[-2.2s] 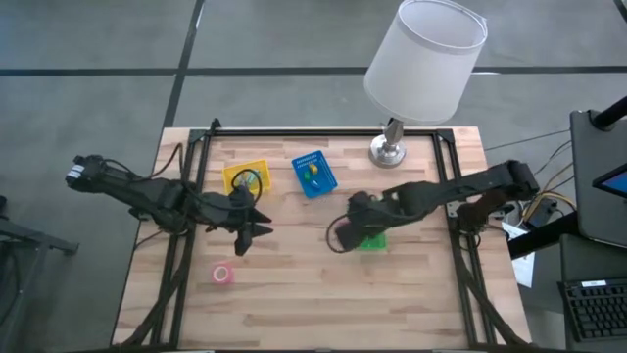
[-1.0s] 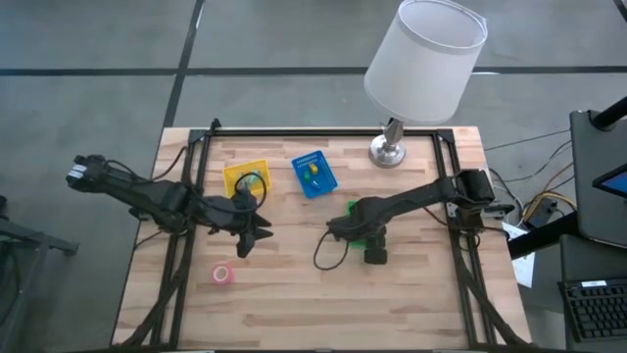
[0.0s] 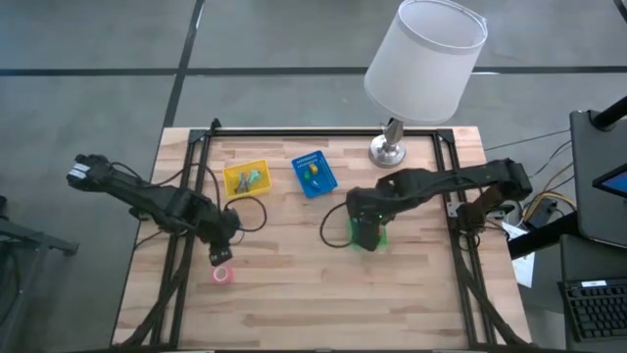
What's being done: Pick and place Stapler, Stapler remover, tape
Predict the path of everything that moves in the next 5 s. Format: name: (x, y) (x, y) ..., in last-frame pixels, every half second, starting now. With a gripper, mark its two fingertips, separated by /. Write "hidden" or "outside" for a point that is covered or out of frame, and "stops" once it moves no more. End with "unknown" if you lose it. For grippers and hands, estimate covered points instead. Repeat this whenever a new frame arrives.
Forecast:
pink tape roll: (221, 274) (223, 272) (228, 270) (257, 266) (286, 262) (282, 256) (281, 254) (280, 255) (285, 248) (296, 236) (297, 235)
robot's left gripper: (229, 244)/(232, 251) (220, 268)/(222, 275) (229, 260)/(232, 267) (243, 262)/(243, 263) (256, 259)/(256, 260) (271, 229)/(274, 234) (276, 242)/(280, 251) (278, 249)/(279, 252) (285, 237)/(286, 240) (297, 228)/(297, 231) (297, 227)/(298, 230)
robot's right gripper: (362, 232)/(368, 218) (342, 230)/(349, 217) (321, 231)/(329, 221) (312, 228)/(320, 220) (309, 249)/(317, 242) (311, 252)/(318, 246) (309, 249)/(317, 243) (309, 245)/(317, 240) (312, 253)/(321, 251) (298, 243)/(308, 244) (298, 240)/(305, 241)

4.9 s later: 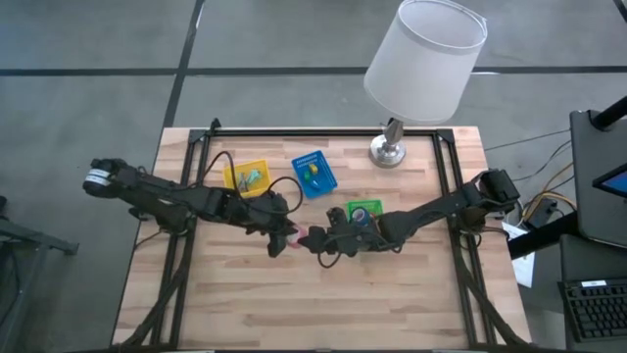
pink tape roll: (297, 235) (297, 234) (312, 238) (329, 237) (356, 221) hidden hidden hidden hidden hidden (360, 234)
robot's left gripper: (297, 227)/(298, 230) (297, 227)/(298, 230) (294, 221)/(297, 231) (286, 213)/(289, 225) (285, 213)/(287, 225) (285, 213)/(288, 225) (285, 213)/(287, 225) (283, 219)/(286, 230) (277, 231)/(276, 232) (236, 215)/(235, 217) (230, 218)/(229, 220)
robot's right gripper: (298, 241)/(306, 242) (299, 239)/(302, 238) (300, 241)/(303, 240) (327, 243)/(331, 242) (361, 232)/(366, 231) (356, 240)/(361, 238) (358, 238)/(365, 236) (351, 241)/(363, 237) (311, 240)/(311, 239) (314, 221)/(314, 221) (351, 218)/(351, 218)

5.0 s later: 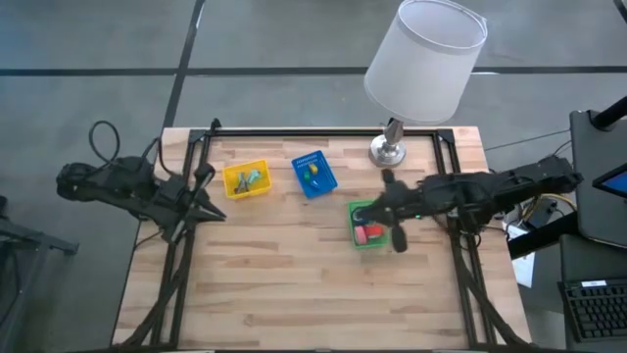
robot's left gripper: (230, 218)/(229, 220) (247, 214)/(247, 216) (252, 223)/(251, 225) (248, 225)/(247, 227) (244, 219)/(244, 221) stops
robot's right gripper: (351, 218)/(351, 218) (384, 216)/(384, 216) (394, 219)/(394, 219) (398, 220)/(398, 220) (400, 223)/(400, 223) (401, 231)/(401, 231) stops

